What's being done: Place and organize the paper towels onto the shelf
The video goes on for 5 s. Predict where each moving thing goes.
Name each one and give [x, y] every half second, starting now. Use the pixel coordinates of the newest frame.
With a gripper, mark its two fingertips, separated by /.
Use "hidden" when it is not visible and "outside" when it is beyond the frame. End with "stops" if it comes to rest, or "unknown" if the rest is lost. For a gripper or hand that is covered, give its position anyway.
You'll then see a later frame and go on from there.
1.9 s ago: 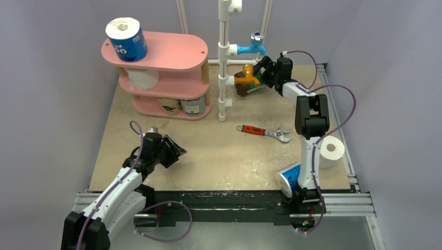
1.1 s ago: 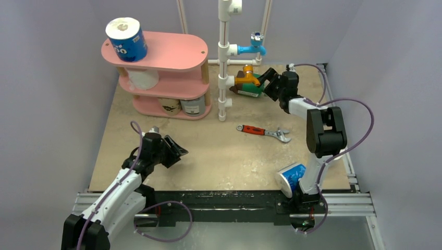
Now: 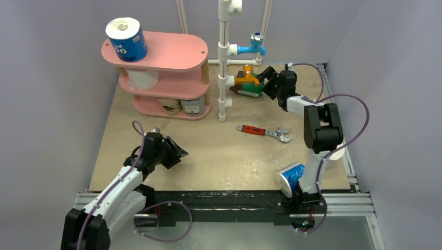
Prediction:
green wrapped paper roll: [247, 84] [246, 84] [245, 84] [248, 88] [238, 89] [237, 88] [237, 88] [237, 88] [237, 88] [238, 89] [246, 92]
robot's right gripper: [252, 80]/[263, 90] [247, 79]/[256, 88] [246, 81]/[251, 86] [250, 82]/[254, 86] [265, 74]/[271, 79] [252, 76]/[266, 84] [241, 78]/[254, 86] [238, 78]/[251, 85] [237, 84]/[248, 89] [241, 83]/[247, 86] [250, 87]/[256, 90]

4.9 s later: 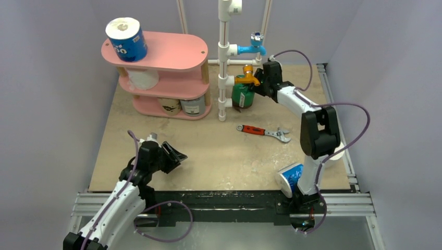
green wrapped paper roll: [243, 92] [257, 103] [264, 124] [228, 151] [209, 148] stops
robot's left gripper: [180, 162]/[186, 156] [178, 160]/[184, 154] [173, 156]/[179, 151] [145, 143]/[153, 137] [165, 148]/[174, 144] [180, 147]/[188, 144] [183, 148]/[191, 144] [189, 146]/[196, 143] [189, 145]/[196, 141] [199, 152]/[206, 153] [195, 154]/[204, 154]
robot's right gripper: [249, 87]/[254, 90] [269, 95]/[276, 98] [272, 120]/[278, 121] [231, 145]/[237, 143] [210, 140]/[216, 137] [203, 139]/[218, 132] [210, 128]/[226, 122] [208, 135]/[221, 129] [210, 138]/[221, 133] stops

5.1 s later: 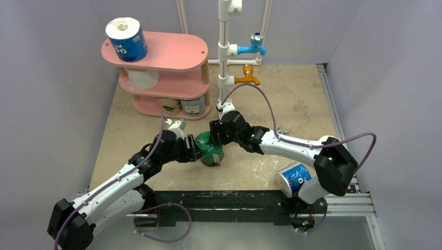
robot's left gripper: [195, 153]/[204, 153] [195, 149]/[205, 148] [196, 146]/[206, 145] [196, 146]/[207, 145] [197, 146]/[207, 145] [196, 147]/[206, 146] [193, 144]/[203, 142] [193, 139]/[204, 138] [196, 140]/[206, 139] [198, 140]/[208, 139] [204, 137]/[214, 136]
robot's right gripper: [210, 138]/[221, 134] [211, 140]/[222, 135] [213, 137]/[226, 132] [207, 135]/[220, 130] [211, 141]/[224, 136] [210, 141]/[223, 137] [208, 139]/[221, 136] [208, 138]/[220, 135] [210, 139]/[226, 135] [215, 128]/[234, 124] [221, 135]/[240, 131]

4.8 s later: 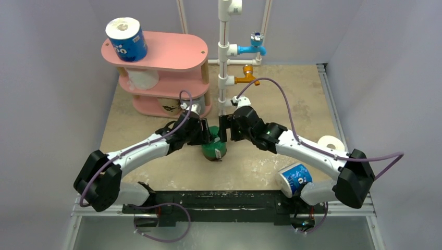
green wrapped paper roll: [213, 144] [218, 141] [215, 142] [188, 139] [162, 135] [147, 130] [142, 119] [142, 110] [145, 108] stops
robot's left gripper: [201, 139]/[211, 138] [206, 136]/[216, 135] [204, 139]/[208, 139] [174, 146]/[179, 145] [145, 141]/[149, 138] [134, 137]/[136, 132] [131, 126]/[133, 121] [131, 116]/[132, 112] [135, 115]/[136, 110] [136, 113]/[138, 103] [137, 114]/[140, 102]
robot's right gripper: [219, 133]/[238, 129] [225, 134]/[243, 130] [228, 133]/[247, 129] [229, 134]/[248, 130] [230, 133]/[249, 130] [232, 133]/[251, 130] stops

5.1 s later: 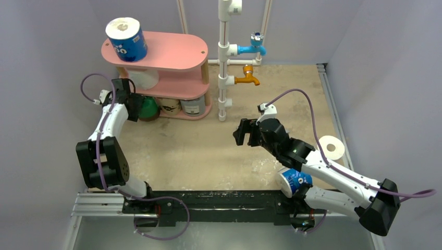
green wrapped paper roll: [147, 108] [147, 108] [148, 106] [148, 103] [149, 103] [148, 103] [147, 103] [146, 102] [146, 101] stops
robot's left gripper: [137, 115]/[141, 102] [137, 113]/[141, 100] [139, 110]/[142, 100] [141, 104]/[144, 95] [142, 108]/[146, 96] [140, 109]/[144, 97] [133, 109]/[137, 97] [132, 121]/[132, 121] [140, 119]/[140, 119] [141, 112]/[142, 112] [145, 108]/[145, 108]

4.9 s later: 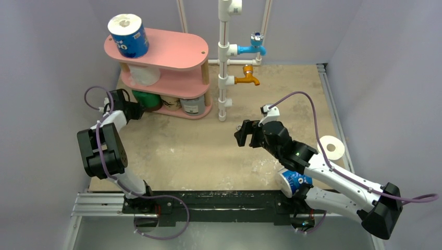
green wrapped paper roll: [147, 98] [147, 97] [148, 96] [148, 96] [148, 96] [148, 96] [148, 96] [148, 96] [148, 96] [147, 99] [147, 108]
blue wrapped paper roll: [128, 36] [128, 36] [128, 36] [128, 36] [128, 36] [128, 36] [128, 36] [128, 36] [128, 36] [127, 39] [126, 48]
white paper roll: [144, 71] [144, 71] [144, 71] [144, 71] [144, 71] [144, 71] [144, 71] [144, 71] [144, 71] [142, 74] [142, 83]
robot's left gripper: [144, 109]/[145, 108] [145, 106]/[145, 106] [123, 105]/[125, 98] [118, 103]/[118, 85] [108, 85]/[104, 66] [108, 66]/[103, 51] [115, 58]/[113, 47] [114, 55]/[112, 48] [113, 53]/[112, 49] [113, 57]/[112, 54] [111, 71]/[110, 67]

